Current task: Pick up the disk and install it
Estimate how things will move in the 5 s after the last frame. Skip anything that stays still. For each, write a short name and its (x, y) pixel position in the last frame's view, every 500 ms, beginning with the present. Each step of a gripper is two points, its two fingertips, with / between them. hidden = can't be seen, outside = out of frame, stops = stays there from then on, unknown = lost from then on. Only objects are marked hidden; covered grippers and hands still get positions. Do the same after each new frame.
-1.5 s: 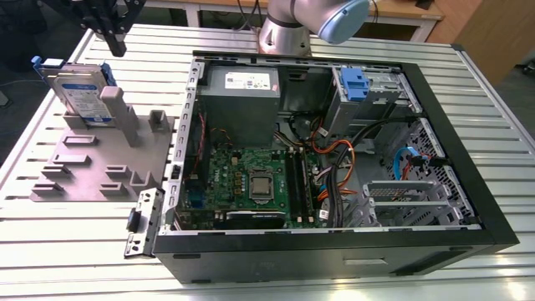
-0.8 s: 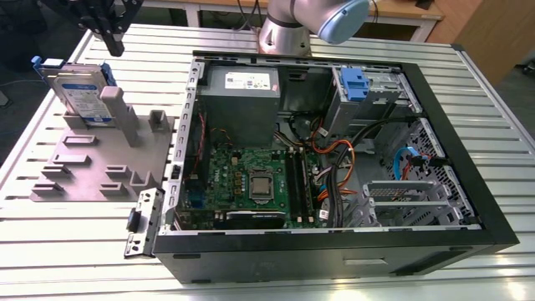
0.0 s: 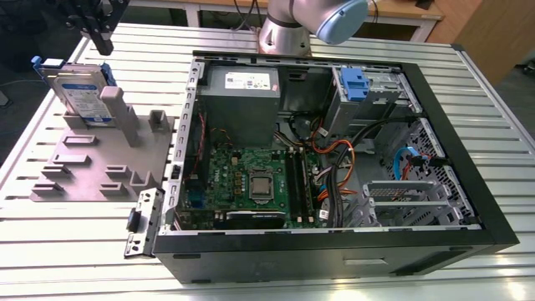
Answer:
gripper: (111, 51)/(111, 51) (106, 51)/(106, 51) (106, 52)/(106, 52) (106, 52)/(106, 52) (106, 52)/(106, 52) (101, 51)/(100, 51) (89, 52)/(89, 52) (78, 53)/(77, 53) (69, 53)/(68, 53) (60, 54)/(59, 54) (53, 55)/(52, 55)

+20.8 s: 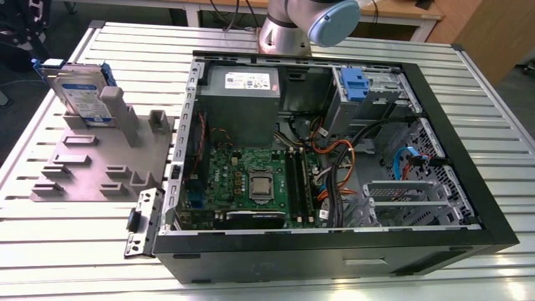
gripper: (45, 57)/(45, 57) (45, 57)/(45, 57) (46, 58)/(46, 59) (49, 57)/(43, 62) (53, 53)/(39, 65) (58, 51)/(37, 69) (59, 52)/(40, 71) (59, 51)/(41, 69) (59, 52)/(42, 70) (59, 54)/(44, 72) (62, 55)/(49, 74)

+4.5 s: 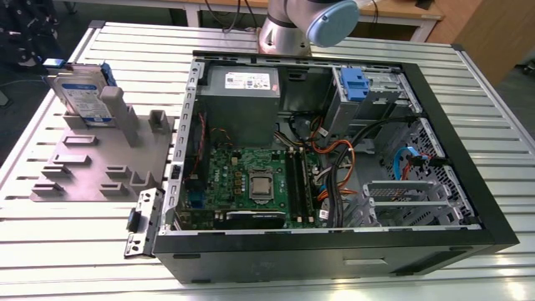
gripper: (59, 54)/(44, 72) (62, 55)/(49, 74) (64, 57)/(51, 76) (63, 61)/(51, 80) (65, 66)/(53, 84) (68, 67)/(56, 85) stops

